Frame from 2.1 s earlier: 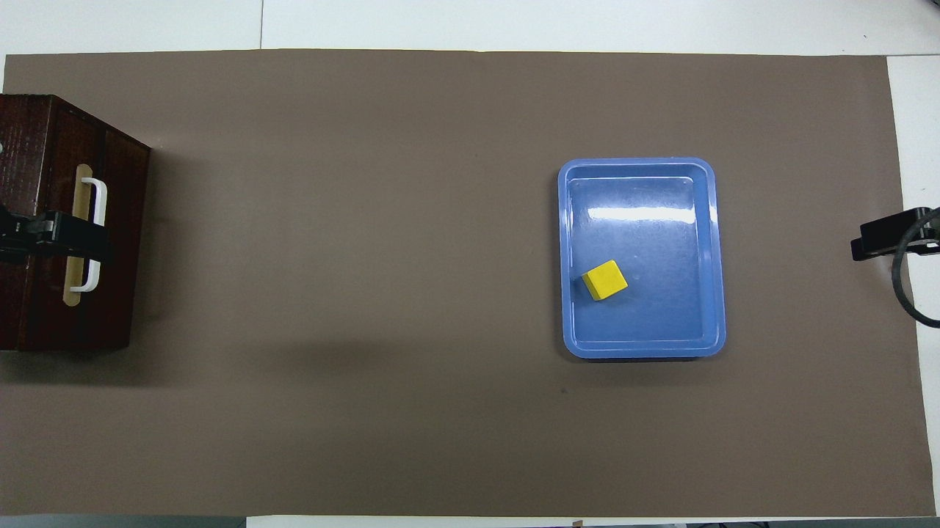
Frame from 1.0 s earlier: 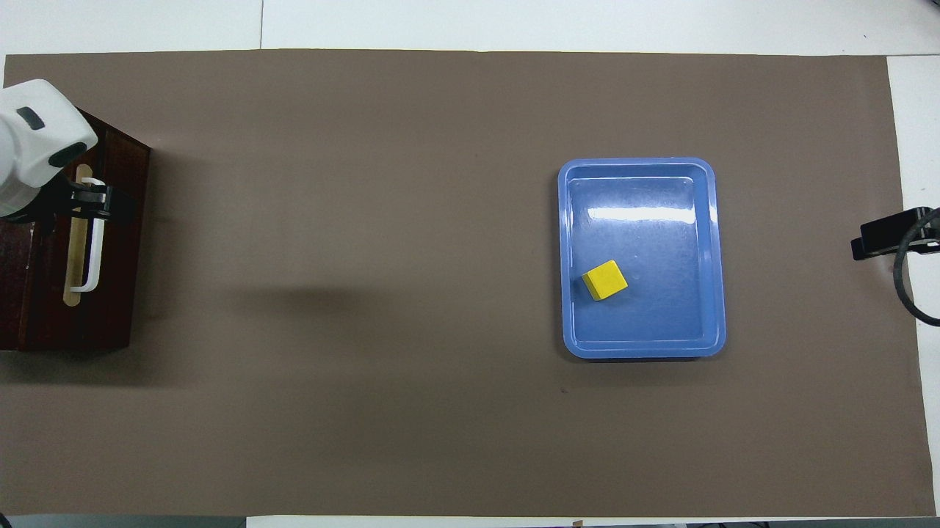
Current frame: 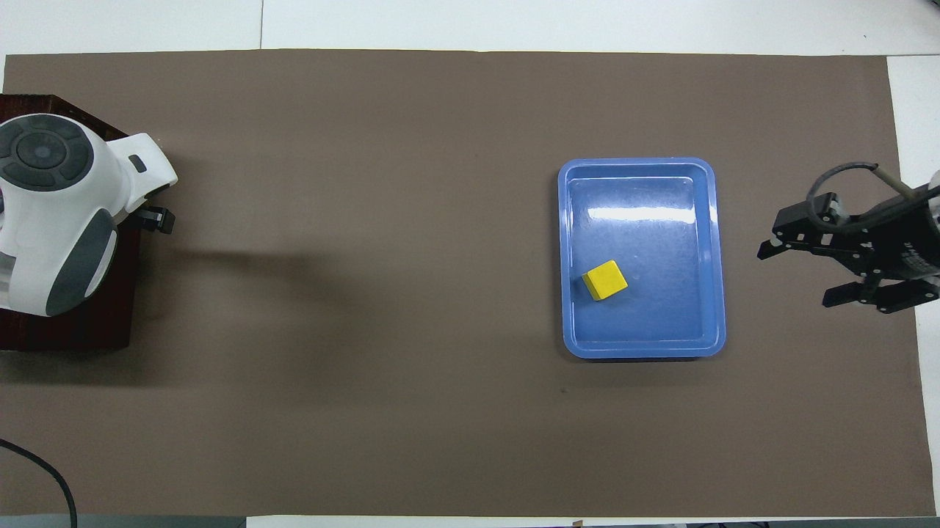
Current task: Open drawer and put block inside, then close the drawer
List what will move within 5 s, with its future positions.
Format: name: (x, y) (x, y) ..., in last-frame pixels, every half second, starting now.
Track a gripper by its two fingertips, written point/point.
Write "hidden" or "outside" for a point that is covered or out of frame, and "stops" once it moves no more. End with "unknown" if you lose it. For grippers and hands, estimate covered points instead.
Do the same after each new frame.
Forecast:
wooden drawer with white handle: (41, 229) (41, 229) (41, 229) (64, 229) (99, 229) (110, 229) stops
robot's left gripper: (147, 223)/(77, 207) (149, 235)/(80, 223) (158, 237)/(89, 233) (194, 240)/(129, 235) (241, 244)/(178, 237) (248, 244)/(185, 237) (254, 227)/(186, 223) (278, 199)/(215, 232) (301, 194)/(265, 254) (321, 201)/(308, 267) (355, 202)/(353, 270)
robot's right gripper: (826, 296)/(764, 253) (709, 290)/(675, 233) (655, 284)/(629, 233) (643, 280)/(620, 230) (635, 282)/(613, 233) (620, 286)/(595, 239) (625, 289)/(598, 243) (625, 291)/(598, 245) (627, 288)/(599, 241) (636, 293)/(605, 248) (634, 300)/(603, 256)

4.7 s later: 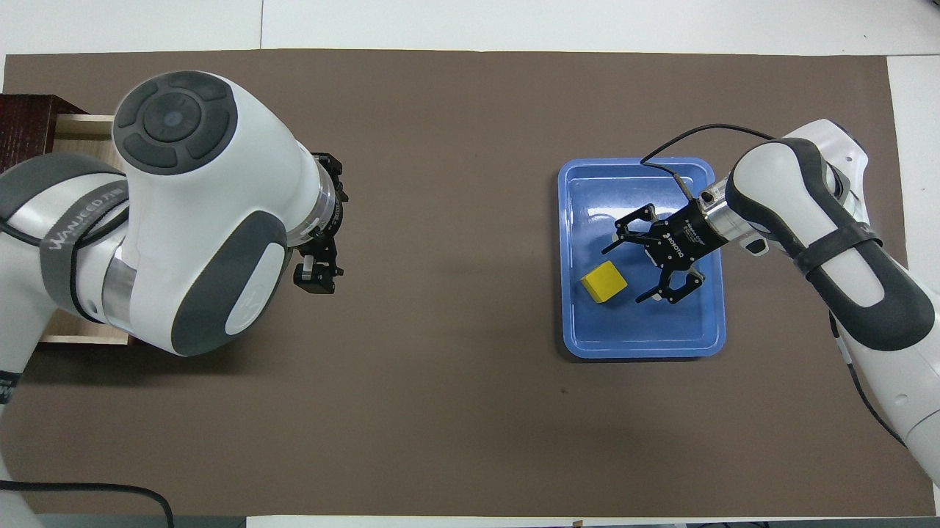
yellow block: (604, 282) (604, 282) (604, 283) (607, 260) (556, 203) (443, 206) (421, 215) stops
robot's left gripper: (339, 200)/(334, 268) (356, 201)/(355, 269) (356, 197)/(355, 265) (355, 197)/(354, 264) (353, 196)/(352, 264) (352, 198)/(351, 264) (352, 191)/(354, 255) (359, 184)/(365, 247) (392, 189)/(400, 250) (392, 189)/(400, 247) (399, 203)/(403, 239)
robot's right gripper: (635, 297)/(604, 253) (626, 304)/(596, 262) (623, 303)/(595, 265) (616, 285)/(600, 259) (580, 216)/(570, 180) (445, 228)/(441, 190) (419, 238)/(417, 200) stops

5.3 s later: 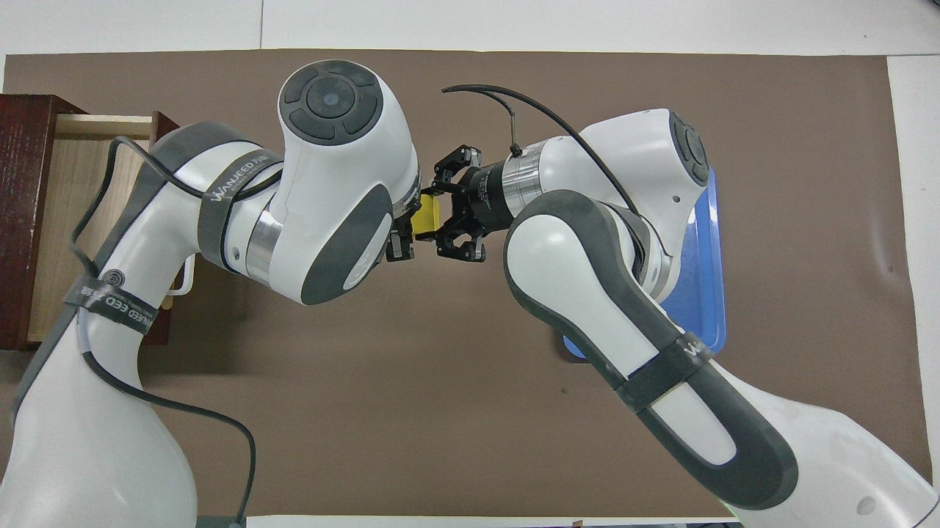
yellow block: (419, 216) (417, 211) (413, 208) (325, 203) (178, 185) (105, 184) (101, 206) (120, 224) (126, 228) (132, 226) hidden
robot's left gripper: (399, 202)/(403, 238) (396, 197)/(401, 233) (392, 195)/(397, 231) (304, 189)/(301, 224) (146, 167)/(136, 204) (85, 151)/(75, 189) (85, 188)/(80, 223) (115, 211)/(112, 244) (115, 202)/(111, 255) (157, 184)/(146, 248) (199, 213)/(185, 271)
robot's right gripper: (422, 235)/(420, 198) (421, 247)/(420, 187) (467, 227)/(468, 161) (660, 204)/(642, 135) (810, 215)/(750, 177) outside/(870, 237) outside/(861, 278) (920, 255)/(840, 257) (931, 255)/(850, 258) outside/(857, 249) outside/(859, 249)

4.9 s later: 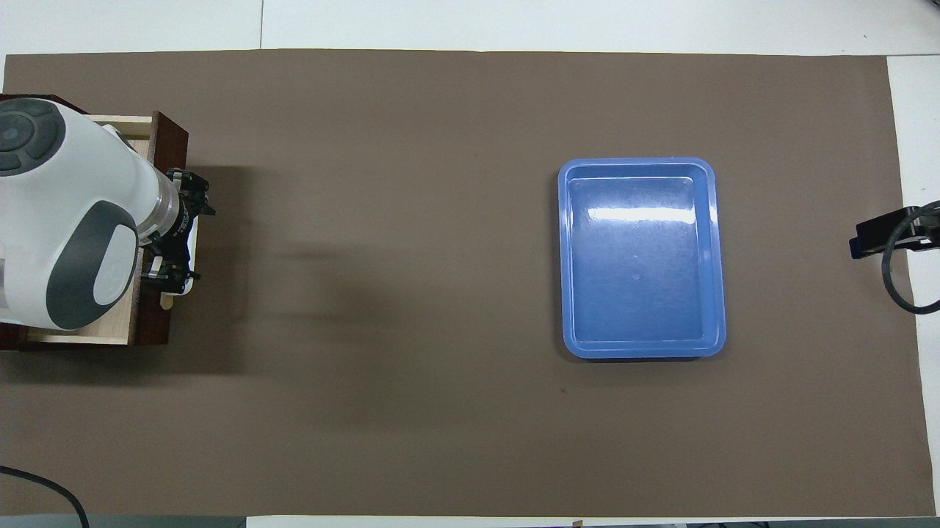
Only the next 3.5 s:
wooden drawer with white handle: (110, 229) (103, 232) (58, 229) (44, 229) stops
robot's left gripper: (204, 213)/(190, 272) (164, 202)/(148, 261) (90, 199)/(77, 259) (66, 202)/(54, 262) (92, 192)/(75, 252) (146, 167)/(113, 231) (158, 206)/(89, 248) (149, 238)/(71, 252)

